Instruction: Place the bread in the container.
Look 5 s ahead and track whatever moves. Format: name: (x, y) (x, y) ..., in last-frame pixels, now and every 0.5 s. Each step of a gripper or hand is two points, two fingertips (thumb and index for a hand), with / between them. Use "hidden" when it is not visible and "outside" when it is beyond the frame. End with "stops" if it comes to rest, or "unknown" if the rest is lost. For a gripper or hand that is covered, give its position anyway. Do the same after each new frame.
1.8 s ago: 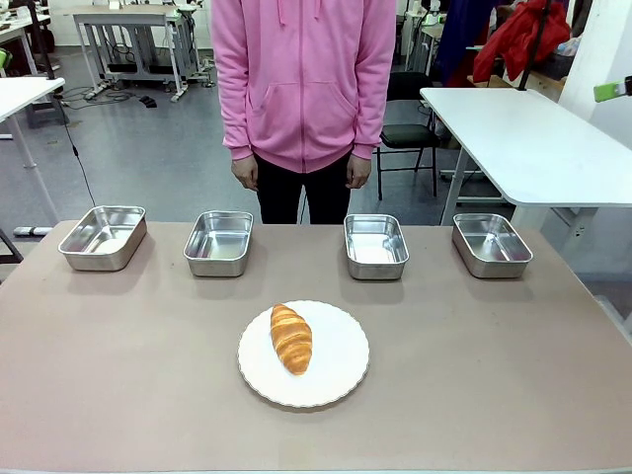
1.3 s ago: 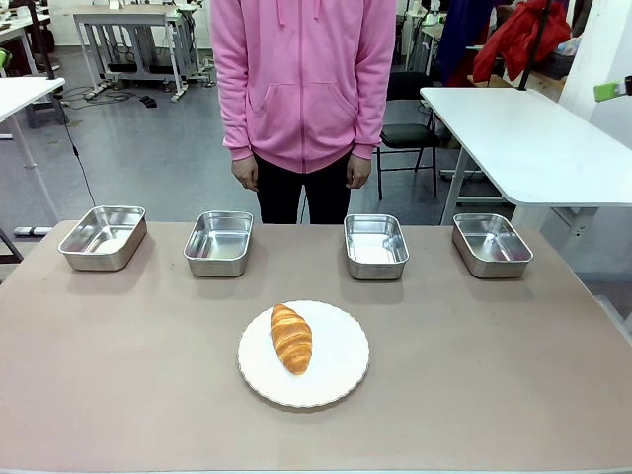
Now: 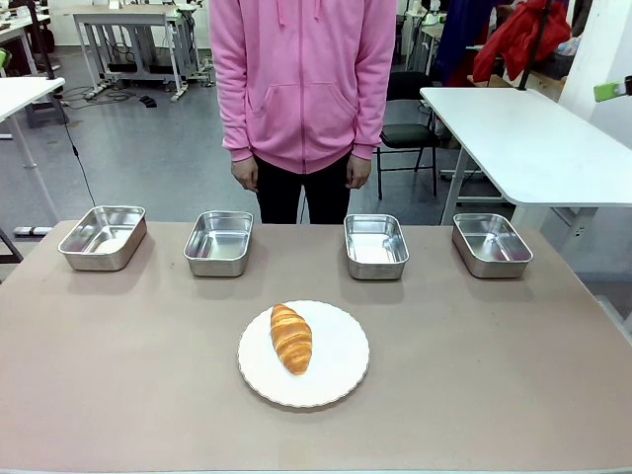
hand on the left: (255, 186)/(256, 192) (255, 186)/(256, 192) (256, 186)/(257, 192) (257, 187)/(258, 193) (244, 196)/(238, 207) (240, 202)/(229, 210) stops
hand on the right: (349, 182)/(348, 188) (349, 182)/(348, 188) (350, 182)/(349, 188) (351, 182)/(350, 188) (355, 180)/(354, 186) (367, 180)/(365, 185) (379, 184)/(376, 189) (390, 189)/(387, 194) (383, 185)/(379, 191) (364, 179)/(362, 185) (354, 176)/(353, 181)
robot's left gripper: outside/(6, 57) outside/(6, 57) outside/(6, 57) outside/(6, 57) outside/(6, 57) outside/(6, 57) outside/(6, 57) outside/(6, 57) (0, 61)/(7, 58) (67, 64)/(58, 63) (186, 110)/(143, 105)

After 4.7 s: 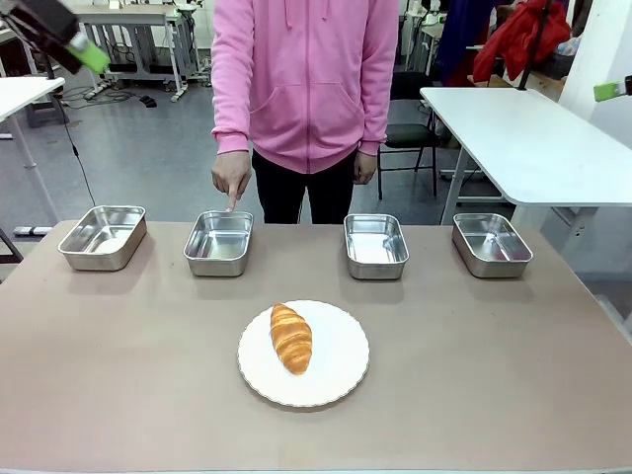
robot's left gripper: (110, 71)/(88, 71) (223, 164)/(172, 155) (271, 232)/(217, 231) (271, 233)/(217, 232) (295, 282)/(239, 282) (320, 308)/(266, 315) (321, 327)/(269, 336) (319, 338)/(268, 346) (315, 343)/(269, 350) (307, 345)/(284, 349) (307, 344)/(288, 347)

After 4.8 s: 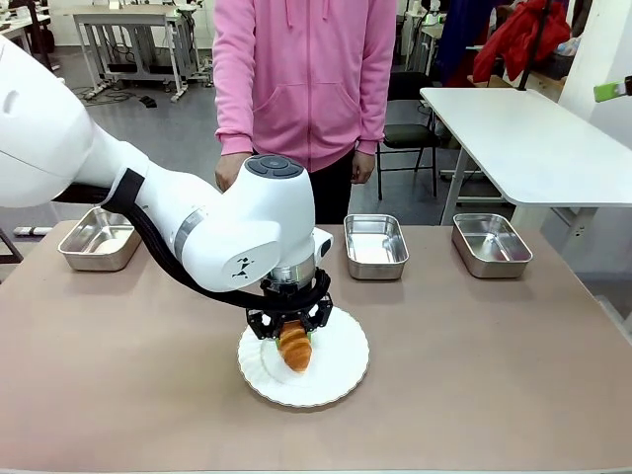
golden croissant: (293, 338) (294, 336) (282, 295) (239, 238) (226, 229) (223, 227) (224, 232) (227, 242) stops
hand on the left: (242, 199)/(231, 210) (242, 199)/(231, 210) (242, 199)/(231, 210) (243, 198)/(231, 210) (243, 198)/(231, 210) (243, 198)/(231, 210) (243, 198)/(231, 210) (243, 198)/(231, 210) (245, 194)/(237, 205) (248, 189)/(244, 198) (251, 184)/(251, 191)
robot's left gripper: (309, 343)/(282, 348) (304, 344)/(290, 346) (300, 310)/(286, 312) (253, 242)/(240, 244) (241, 237)/(230, 238) (244, 235)/(212, 236) (250, 227)/(214, 228) (249, 226)/(211, 227) (250, 226)/(212, 227) (225, 206)/(182, 207) (192, 243)/(142, 245)

